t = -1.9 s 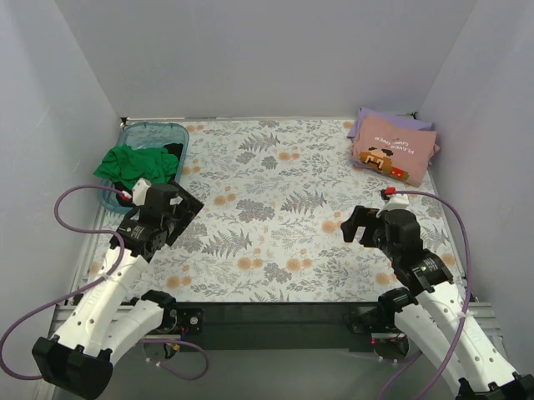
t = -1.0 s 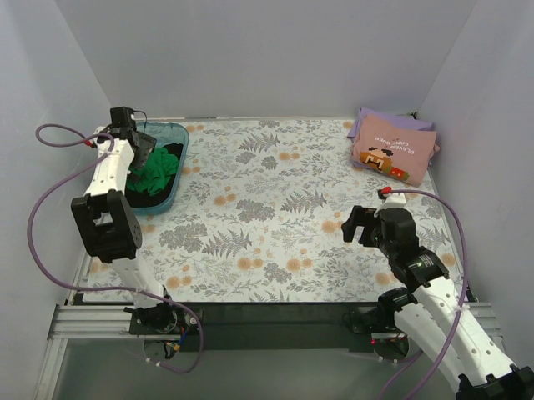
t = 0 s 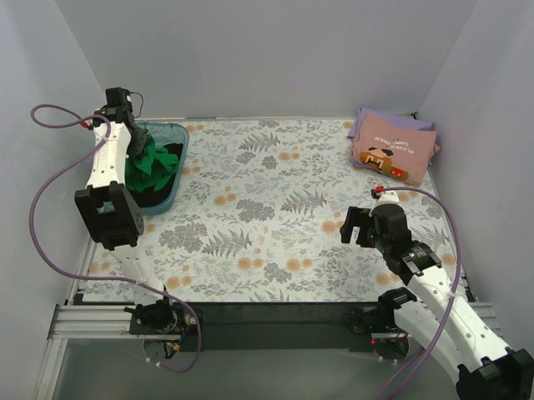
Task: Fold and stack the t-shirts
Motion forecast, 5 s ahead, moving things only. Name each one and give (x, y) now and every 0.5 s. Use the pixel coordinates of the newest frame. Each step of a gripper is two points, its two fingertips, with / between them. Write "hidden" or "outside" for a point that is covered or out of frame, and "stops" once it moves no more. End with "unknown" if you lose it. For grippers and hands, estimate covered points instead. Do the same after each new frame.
green t-shirt: (147, 164) (190, 135) (306, 153) (292, 222) (292, 222) (291, 221) (290, 219) (291, 215) (280, 189) (281, 141) (287, 123)
robot's left gripper: (144, 147)/(144, 145) (213, 77)/(213, 74) (288, 99)/(289, 97) (217, 215)/(222, 193) (211, 241)/(216, 214) (227, 243)/(230, 232) (228, 232)/(228, 232) (207, 192)/(207, 192) (158, 142)/(158, 142) (197, 83)/(197, 83) (178, 68)/(178, 68)
robot's right gripper: (342, 228)/(370, 230) (342, 227)/(370, 229) (345, 223)/(373, 226) (342, 239)/(370, 242) (328, 250)/(354, 251) (327, 259)/(352, 260) (333, 255)/(333, 255) (356, 197)/(356, 197) (439, 144)/(439, 144) (374, 66)/(374, 66) (412, 51)/(412, 51)

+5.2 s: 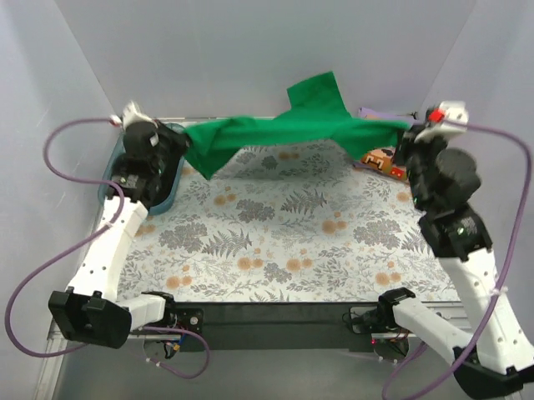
green t-shirt: (292, 129) (288, 189) (288, 189) (288, 189) (287, 191) (280, 199) (280, 200) (280, 203) (283, 210) (284, 210) (282, 202)
robot's left gripper: (191, 134)/(191, 133) (196, 234)/(196, 212) (214, 257)/(218, 235) (213, 252)/(215, 239) (208, 249)/(208, 249) (196, 262)/(196, 262) (195, 262)/(195, 262) (195, 261)/(195, 261) (195, 267)/(195, 267) (198, 263)/(198, 263) (195, 236)/(195, 236)
robot's right gripper: (401, 126)/(401, 126) (363, 228)/(394, 235) (355, 237)/(384, 244) (348, 241)/(376, 247) (346, 243)/(372, 251) (346, 262)/(372, 273) (347, 265)/(359, 270) (353, 267)/(353, 267) (360, 277)/(360, 277) (356, 263)/(356, 263) (348, 220)/(348, 220)

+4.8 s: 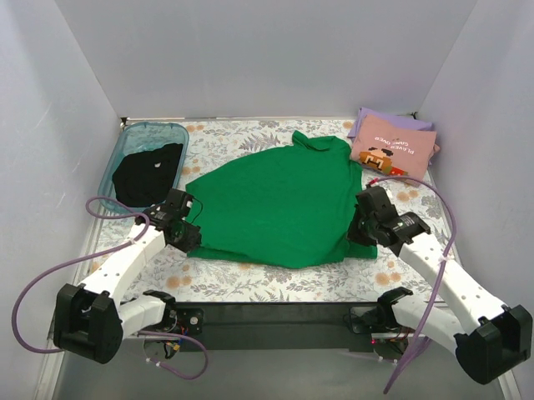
green t-shirt: (282, 204) (282, 197) (282, 197) (282, 197) (282, 197) (282, 197) (282, 197) (282, 197) (283, 205) (281, 228) (281, 228)
robot's left gripper: (198, 240)/(198, 240) (196, 229)/(196, 229) (194, 235)/(191, 219) (192, 223)/(186, 200) (192, 233)/(188, 209) (192, 233)/(188, 208) (196, 233)/(194, 206) (217, 237)/(220, 212) (213, 248)/(215, 222) (202, 264)/(204, 235) (207, 209)/(210, 184)
robot's right gripper: (348, 236)/(348, 236) (347, 200)/(347, 200) (335, 186)/(341, 187) (320, 205)/(336, 207) (321, 216)/(328, 218) (310, 192)/(312, 192) (304, 186)/(327, 188) (331, 213)/(354, 220) (334, 232)/(355, 241) (344, 249)/(367, 261) (341, 210)/(367, 219)

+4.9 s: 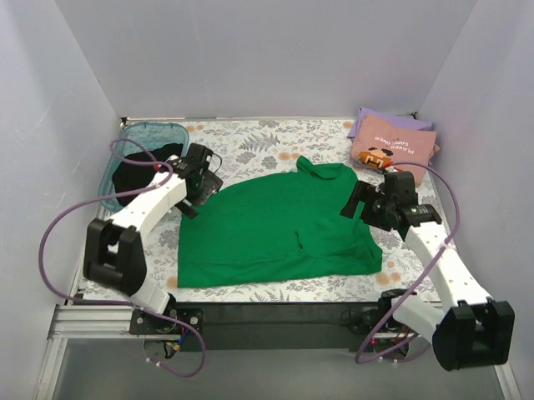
green t-shirt: (281, 228) (281, 228) (281, 228) (281, 228) (281, 228) (280, 235) (277, 240) (275, 243) stops
robot's left gripper: (206, 212)/(209, 186) (220, 193)/(232, 179) (230, 185)/(230, 185) (233, 188)/(233, 188) (232, 190)/(232, 190) (231, 198)/(231, 198) (226, 206)/(227, 205) (217, 211)/(225, 197) (235, 189)/(242, 179) (240, 195)/(248, 186) (240, 205)/(240, 205)
robot's right gripper: (342, 212)/(367, 220) (326, 179)/(349, 181) (318, 176)/(334, 175) (306, 168)/(318, 163) (316, 170)/(316, 170) (326, 203)/(326, 203) (333, 234)/(333, 234) (330, 260)/(330, 260) (329, 256)/(329, 256) stops

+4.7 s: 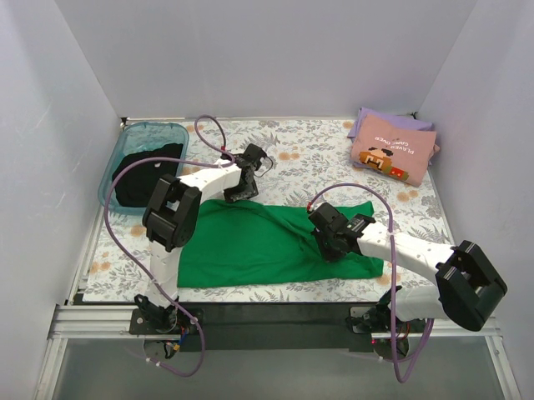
robot's left gripper: (238, 204)/(246, 194) (239, 205)/(239, 205) (228, 195)/(228, 195) (240, 200)/(246, 191) (257, 205)/(261, 201) (248, 209)/(248, 209) (236, 232)/(238, 229) (235, 213)/(241, 204) (232, 211)/(232, 211) (218, 229)/(218, 229) (208, 251)/(215, 235)

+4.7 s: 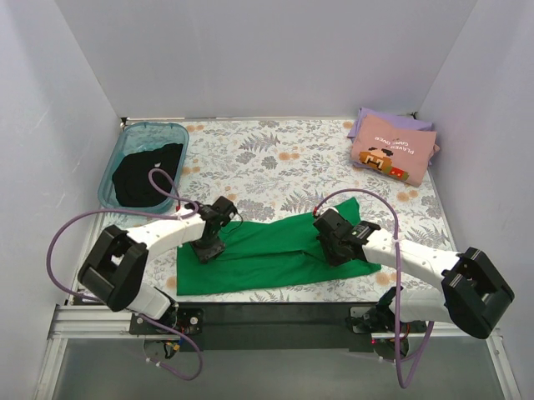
green t-shirt: (276, 252) (276, 251) (276, 251) (275, 251) (275, 251) (275, 252) (276, 242) (278, 236) stops
robot's left gripper: (210, 260)/(213, 254) (210, 227)/(214, 211) (210, 220)/(214, 208) (210, 222)/(211, 220) (202, 223)/(203, 220) (190, 236)/(190, 236) (188, 201)/(188, 201) (188, 199)/(188, 199) (187, 198)/(187, 198) (186, 190)/(186, 190) (187, 198)/(187, 198)
robot's right gripper: (333, 260)/(333, 260) (333, 261)/(333, 261) (333, 261)/(333, 261) (333, 261)/(333, 261) (332, 260)/(332, 260) (328, 250)/(328, 250) (330, 179)/(330, 179) (328, 170)/(328, 170) (323, 162)/(323, 162) (319, 144)/(319, 144) (328, 169)/(328, 169)

